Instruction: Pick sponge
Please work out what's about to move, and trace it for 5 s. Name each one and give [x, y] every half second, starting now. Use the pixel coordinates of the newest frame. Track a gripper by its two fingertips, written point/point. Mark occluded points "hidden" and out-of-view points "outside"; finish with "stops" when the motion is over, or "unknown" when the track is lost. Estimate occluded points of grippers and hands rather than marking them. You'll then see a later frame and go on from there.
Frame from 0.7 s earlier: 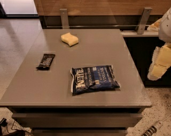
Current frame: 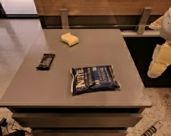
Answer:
robot gripper: [152, 75]/[150, 27] [136, 61]/[143, 20] [120, 46]/[135, 14] [102, 39]/[121, 14] [95, 36]/[115, 13] [86, 37]/[105, 17] [78, 39]/[96, 21] [69, 42]/[85, 26] [64, 44]/[80, 31] [64, 44]/[77, 34] [66, 42]/[75, 35]

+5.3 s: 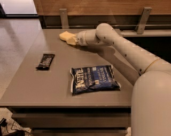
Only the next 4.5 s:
yellow sponge: [68, 37] [68, 37] [68, 37] [68, 37] [68, 37] [68, 37] [68, 37] [68, 37] [67, 37] [69, 33]
robot gripper: [67, 42]/[73, 35] [67, 41]/[73, 35] [67, 41]/[73, 35] [67, 41]/[73, 35] [67, 41]/[73, 35] [67, 41]/[73, 35] [67, 41]/[73, 35] [67, 41]/[73, 35] [67, 41]/[73, 35] [69, 38]/[74, 31]

